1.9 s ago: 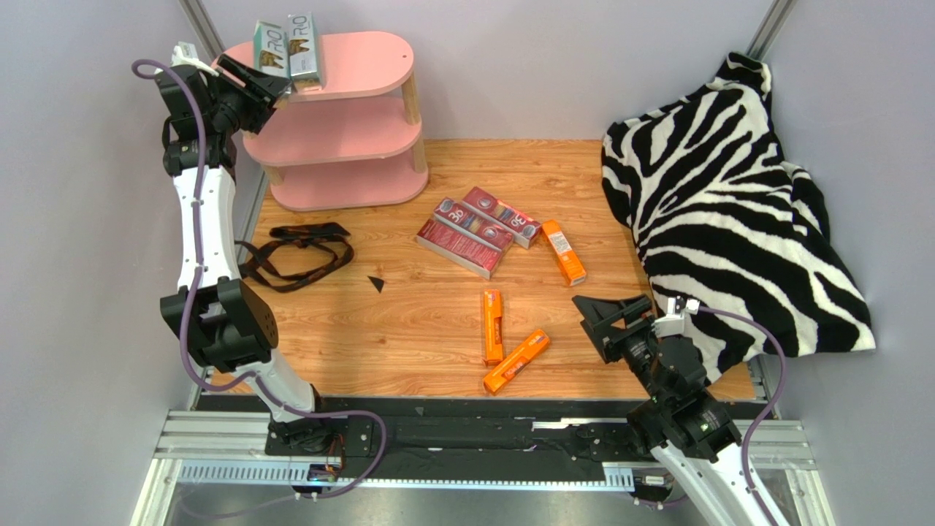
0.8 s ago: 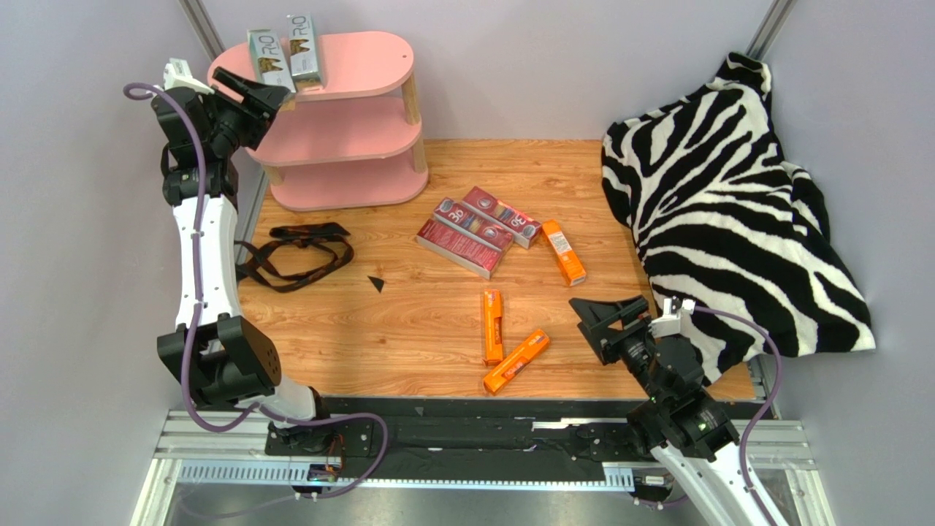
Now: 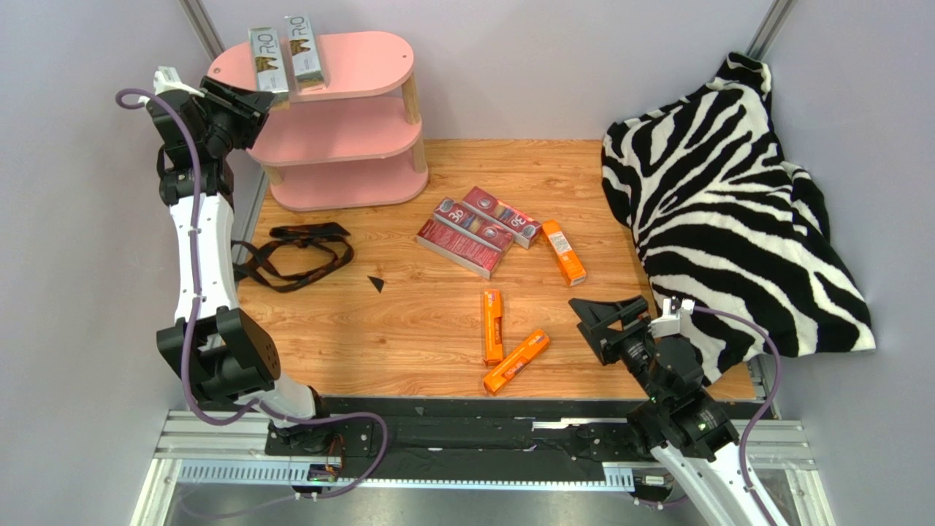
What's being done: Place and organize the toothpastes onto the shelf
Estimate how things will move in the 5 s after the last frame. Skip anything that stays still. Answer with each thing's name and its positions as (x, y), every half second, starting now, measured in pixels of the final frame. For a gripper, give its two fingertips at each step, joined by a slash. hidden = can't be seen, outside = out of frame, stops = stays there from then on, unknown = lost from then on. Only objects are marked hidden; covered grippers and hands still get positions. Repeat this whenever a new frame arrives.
robot's left gripper: (264, 111)/(271, 93) (258, 105)/(266, 85) (257, 110)/(267, 85) (261, 126)/(270, 107) (270, 98)/(276, 90) (271, 106)/(277, 98) (267, 98)/(275, 88) (270, 106)/(291, 86) (349, 123)/(378, 116) (420, 219)/(450, 219) (461, 292)/(491, 297)
robot's right gripper: (571, 301)/(580, 323) (570, 302)/(579, 325) (570, 303)/(578, 326) (569, 304)/(577, 327) (568, 304)/(577, 327) (568, 305)/(577, 328) (568, 309)/(579, 333) (575, 311)/(590, 334) (589, 312)/(610, 334) (580, 312)/(610, 333) (574, 307)/(605, 324)

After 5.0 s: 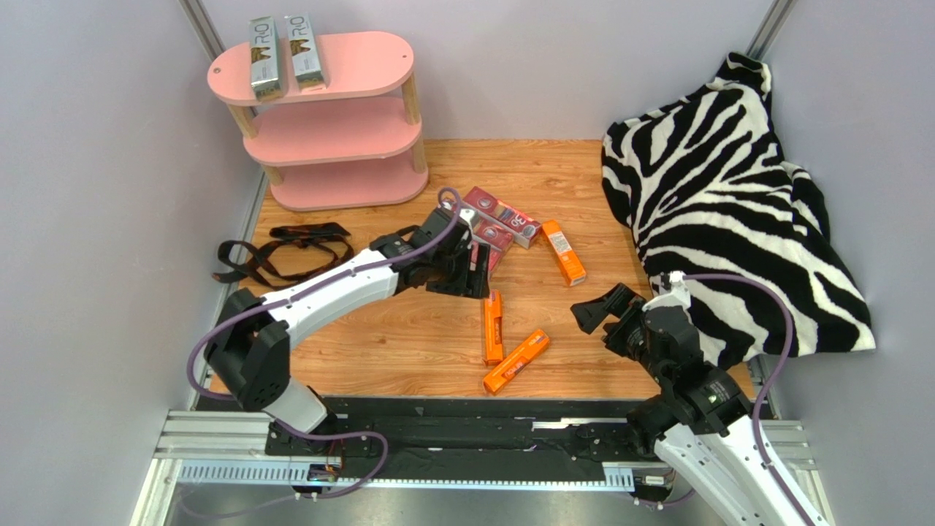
orange toothpaste box: (492, 327) (492, 327) (493, 327) (498, 330) (491, 316) (494, 305) (509, 318) (520, 322) (524, 325) stops
robot's left gripper: (459, 289)/(489, 294) (481, 320)/(510, 327) (485, 332)/(506, 338) (491, 336)/(502, 339) (483, 321)/(494, 325) (488, 309)/(497, 314) (509, 328)/(512, 334) (520, 328)/(518, 335) (522, 332)/(520, 337) (525, 339)/(523, 345) (515, 307)/(520, 327)
robot's right gripper: (574, 306)/(605, 324) (580, 309)/(610, 326) (577, 310)/(608, 327) (574, 312)/(604, 328) (564, 310)/(592, 324) (539, 307)/(559, 310) (531, 316)/(536, 301) (540, 323)/(537, 299) (540, 320)/(536, 302) stops

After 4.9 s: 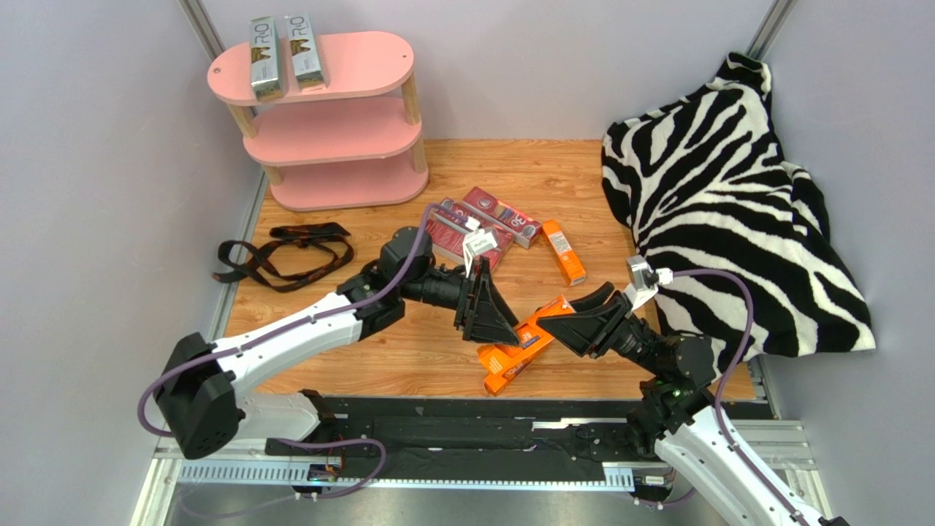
orange toothpaste box: (526, 333) (527, 326) (550, 289) (552, 281) (553, 277) (555, 278) (555, 278) (542, 268) (477, 234) (410, 209) (362, 198)
robot's left gripper: (519, 324)/(521, 340) (487, 270)/(499, 290) (473, 271)/(480, 282) (495, 284)/(499, 294) (510, 284)/(513, 291) (519, 282)/(520, 285) (519, 283)/(520, 285) (509, 269)/(510, 271) (447, 249)/(449, 248) (381, 228)/(383, 224) (343, 220)/(344, 213)
robot's right gripper: (538, 317)/(537, 309) (537, 306)/(539, 301) (568, 273)/(569, 272) (570, 260)/(571, 260) (572, 261)/(572, 261) (573, 262)/(574, 261) (574, 262)/(574, 261) (579, 264)/(579, 264) stops

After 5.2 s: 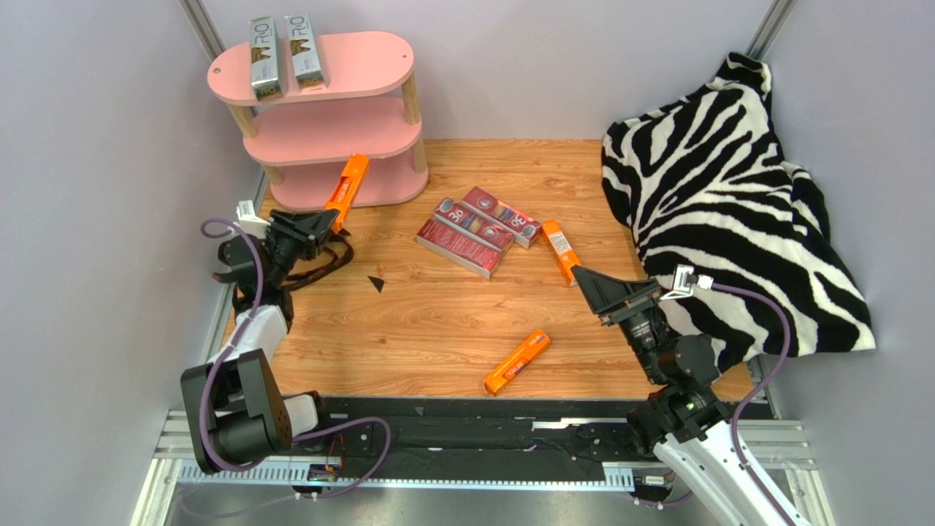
orange toothpaste box: (345, 194) (332, 169) (321, 152) (311, 128) (314, 127) (314, 131) stops
robot's left gripper: (334, 217)/(335, 210) (323, 196)/(323, 188) (314, 177)/(314, 168) (303, 152)/(303, 142) (308, 153)/(308, 138) (305, 157)/(309, 132) (302, 175)/(310, 147) (309, 194)/(317, 166) (357, 214)/(379, 200) (431, 281)/(459, 286) (466, 337)/(492, 355)
robot's right gripper: (574, 266)/(579, 271) (571, 268)/(578, 273) (571, 269)/(580, 274) (572, 270)/(582, 276) (575, 272)/(585, 278) (577, 275)/(587, 281) (577, 277)/(588, 283) (576, 281)/(588, 287) (573, 287)/(587, 296) (566, 290)/(583, 301) (566, 290)/(583, 302)

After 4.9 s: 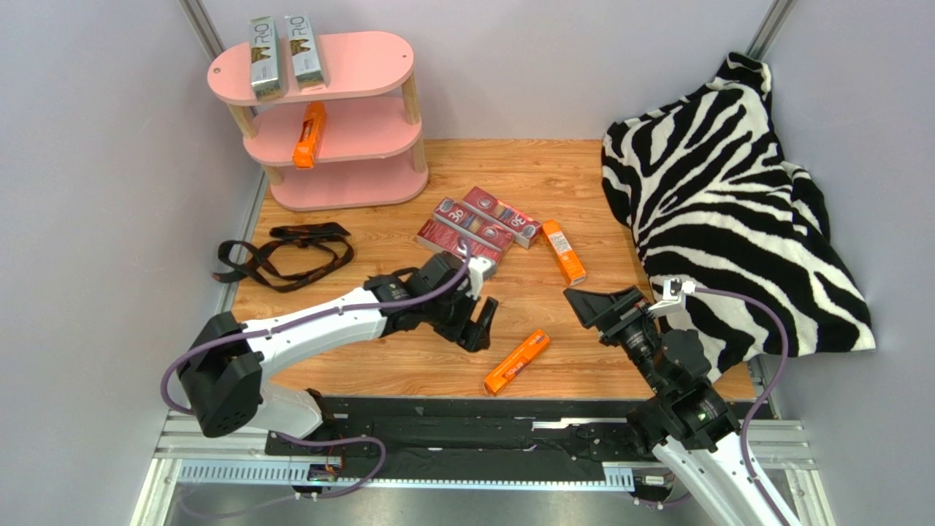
orange toothpaste box: (517, 361) (517, 361) (517, 362) (518, 361) (517, 353) (500, 322) (493, 303) (503, 307) (503, 308) (507, 303) (553, 282)
robot's left gripper: (462, 329)/(489, 345) (486, 352)/(511, 374) (491, 371)/(514, 392) (491, 380)/(509, 395) (492, 379)/(502, 387) (476, 335)/(487, 341) (481, 333)/(485, 336) (493, 333)/(493, 337) (493, 335)/(492, 340) (487, 312)/(495, 324) (487, 262)/(497, 275)
robot's right gripper: (566, 290)/(583, 302) (568, 293)/(585, 304) (572, 295)/(589, 307) (574, 295)/(590, 307) (575, 296)/(593, 309) (573, 295)/(592, 307) (528, 284)/(544, 284) (508, 298)/(513, 285) (503, 297)/(506, 290) (507, 293)/(510, 287) (555, 273)/(557, 268)

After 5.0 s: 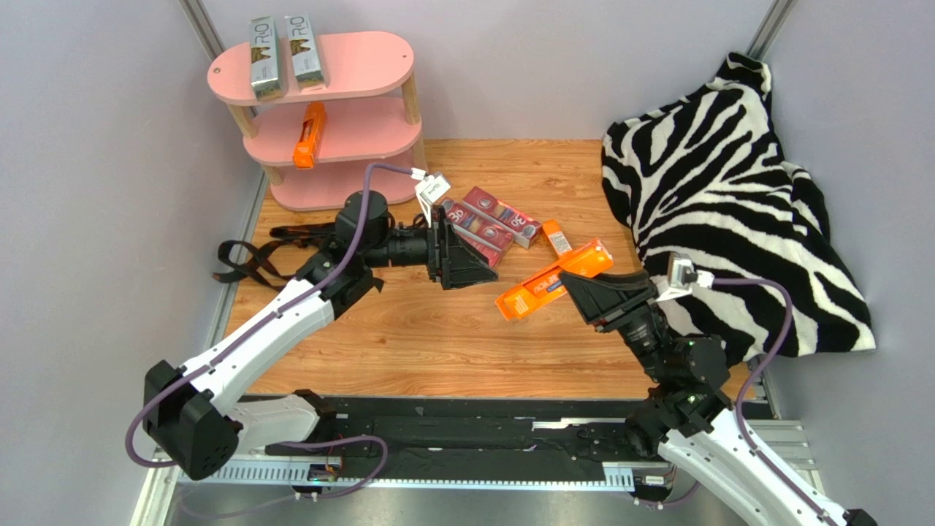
orange toothpaste box: (555, 281) (586, 269) (581, 263) (580, 267) (580, 269) (558, 263) (502, 245) (431, 231) (385, 210) (365, 188) (348, 155)
robot's left gripper: (489, 261)/(498, 274) (511, 258)/(511, 274) (531, 272)/(533, 287) (540, 281)/(543, 294) (545, 286)/(546, 292) (534, 284)/(535, 289) (482, 269)/(486, 271) (417, 255)/(421, 253) (376, 237)/(379, 232) (363, 211)/(364, 204) (347, 178)/(347, 169)
robot's right gripper: (560, 272)/(562, 267) (596, 262)/(596, 261) (585, 256)/(585, 255) (584, 261)/(583, 259) (585, 262)/(585, 260) (584, 266)/(584, 263) stops

